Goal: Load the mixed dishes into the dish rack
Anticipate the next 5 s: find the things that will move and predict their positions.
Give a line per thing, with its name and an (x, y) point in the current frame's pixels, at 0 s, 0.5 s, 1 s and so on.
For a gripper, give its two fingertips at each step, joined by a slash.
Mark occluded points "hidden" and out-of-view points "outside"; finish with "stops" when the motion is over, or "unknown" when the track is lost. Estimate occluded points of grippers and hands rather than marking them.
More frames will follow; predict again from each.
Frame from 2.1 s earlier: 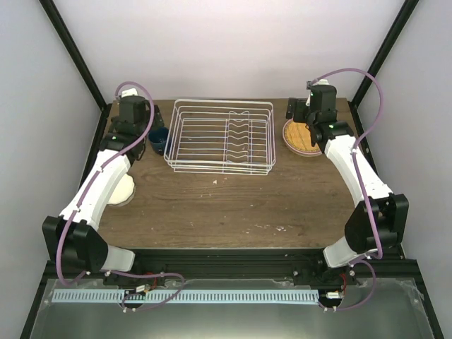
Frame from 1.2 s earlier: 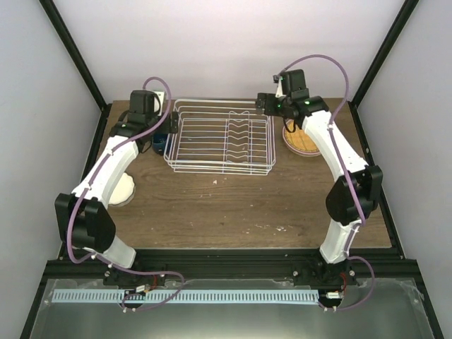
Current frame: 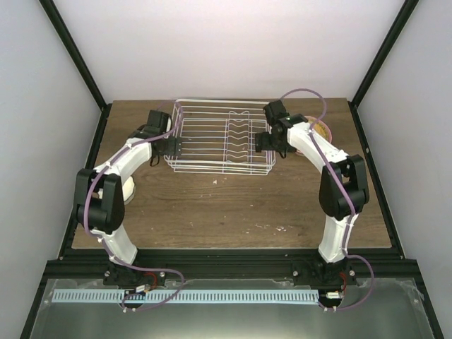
white wire dish rack: (221, 137) (221, 140) (222, 147) (224, 154) (226, 163) (228, 170) (227, 176) (224, 182) (224, 183) (227, 177) (228, 180)
robot's left gripper: (153, 145)/(177, 147) (154, 156)/(178, 157) (154, 165)/(179, 166) (155, 175)/(179, 176) (158, 185)/(183, 187) (169, 197)/(194, 200) (166, 207)/(192, 207) (169, 214)/(195, 216) (168, 215)/(194, 217) (169, 193)/(196, 196) (163, 199)/(190, 201)
robot's right gripper: (259, 148)/(284, 148) (261, 163)/(285, 163) (263, 167)/(288, 167) (267, 181)/(292, 181) (271, 197)/(297, 199) (273, 204)/(299, 206) (272, 209)/(298, 213) (268, 216)/(294, 220) (268, 219)/(294, 224) (271, 200)/(298, 204) (271, 199)/(299, 201)

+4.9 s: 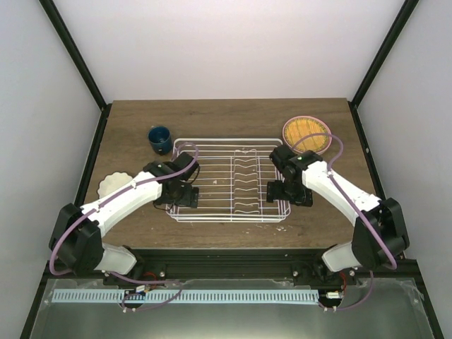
white scalloped bowl: (117, 189) (117, 189) (117, 189) (117, 189) (117, 189) (117, 189) (117, 189) (118, 187) (122, 173) (121, 146) (145, 126)
robot's left gripper: (166, 200)/(193, 202) (144, 160)/(174, 159) (123, 109)/(151, 105) (122, 132)/(146, 129) (119, 177)/(142, 168) (129, 181)/(149, 172) (129, 185)/(146, 176) (132, 180)/(132, 180) (135, 172)/(136, 172) (115, 117)/(116, 117) (154, 109)/(154, 108)
robot's right gripper: (272, 201)/(299, 204) (272, 162)/(301, 163) (268, 113)/(296, 113) (262, 119)/(289, 120) (253, 127)/(275, 125) (257, 125)/(279, 122) (263, 128)/(285, 125) (265, 129)/(287, 126) (258, 133)/(280, 130) (242, 139)/(263, 134) (223, 134)/(240, 123)

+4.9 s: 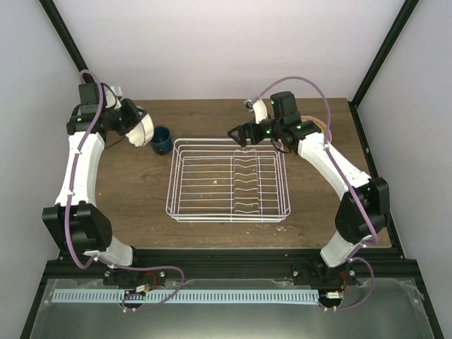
white scalloped bowl: (138, 129) (174, 117) (190, 123) (195, 127) (197, 129) (196, 132) (198, 138) (199, 141) (199, 144) (199, 144) (201, 149)
robot's left gripper: (145, 113)/(145, 112) (180, 104)/(180, 103) (196, 112)/(196, 112) (202, 117)/(202, 116) (202, 117)/(202, 117) (201, 121)/(202, 121) (203, 130)/(205, 127) (204, 135)/(206, 131) (203, 137)/(206, 134) (203, 142)/(206, 139) (200, 156)/(204, 152)
robot's right gripper: (228, 134)/(246, 125) (208, 137)/(223, 121) (196, 142)/(211, 123) (191, 148)/(204, 130) (192, 146)/(202, 132) (194, 148)/(203, 137) (196, 152)/(204, 142) (197, 152)/(205, 143) (198, 154)/(205, 145) (199, 155)/(207, 146) (202, 156)/(210, 147)

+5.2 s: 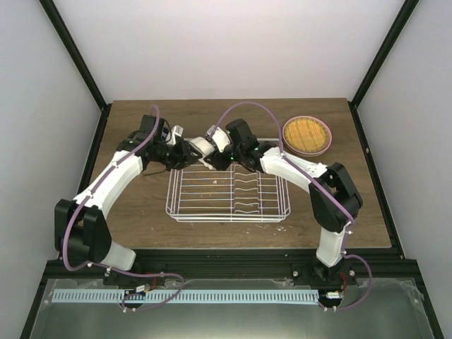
white scalloped bowl: (203, 153) (205, 159) (197, 166) (194, 174) (203, 171) stops
robot's left gripper: (198, 160)/(202, 157) (187, 157)/(191, 153) (182, 152)/(186, 148) (182, 152)/(186, 148) (183, 152)/(187, 148) (182, 152)/(186, 148) (147, 135)/(152, 130) (135, 132)/(147, 125) (136, 132)/(147, 126) (144, 131)/(156, 127) (148, 142)/(159, 138)
robot's right gripper: (205, 160)/(213, 151) (207, 163)/(215, 153) (197, 179)/(202, 166) (200, 184)/(202, 171) (210, 186)/(212, 167) (208, 186)/(212, 161) (215, 166)/(229, 143) (224, 127)/(246, 111) (229, 127)/(252, 116) (229, 127)/(254, 117) (230, 131)/(253, 120)

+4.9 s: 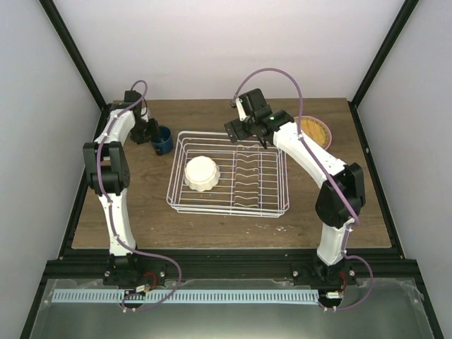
dark blue mug: (161, 141) (164, 138) (164, 136) (164, 112) (185, 108) (202, 114) (206, 115) (205, 121) (208, 122) (216, 116) (216, 144)
robot's left gripper: (148, 141)/(159, 136) (153, 139)/(154, 138) (155, 140)/(156, 140) (150, 104)/(151, 103) (183, 113)/(183, 113) (195, 117)/(195, 117) (202, 119)/(202, 118) (201, 126)/(201, 126) (201, 138)/(203, 133) (175, 133)/(180, 127) (155, 127)/(163, 123)
robot's right gripper: (230, 130)/(253, 119) (229, 132)/(252, 121) (219, 134)/(239, 126) (203, 139)/(212, 134) (209, 132)/(209, 135) (209, 131)/(208, 133) (208, 134)/(208, 135) (209, 139)/(209, 140) (212, 139)/(213, 140) (221, 131)/(221, 131) (228, 158)/(229, 157)

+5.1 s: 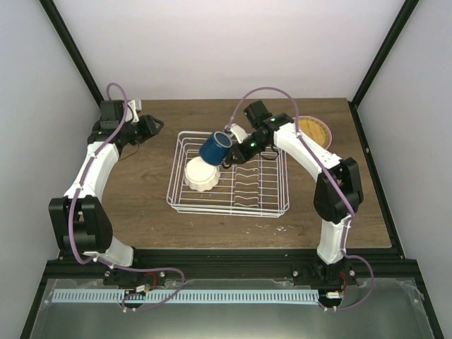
dark blue mug: (215, 148) (207, 180) (202, 185) (198, 192) (193, 194) (189, 195) stops
robot's left gripper: (155, 128)/(163, 124) (156, 130)/(163, 125) (156, 136)/(163, 132) (156, 137)/(163, 133) (155, 138)/(163, 134) (156, 138)/(163, 134) (156, 135)/(163, 131) (156, 133)/(163, 129) (144, 136)/(163, 127) (142, 129)/(163, 121) (143, 130)/(164, 121)
robot's right gripper: (226, 162)/(228, 161) (223, 189)/(224, 186) (217, 192)/(218, 189) (214, 198)/(215, 196) (209, 198)/(210, 194) (210, 201)/(213, 187) (222, 193)/(229, 177) (252, 140)/(270, 131) (289, 126)/(311, 128) (313, 129)/(333, 134) (311, 135)/(331, 139)

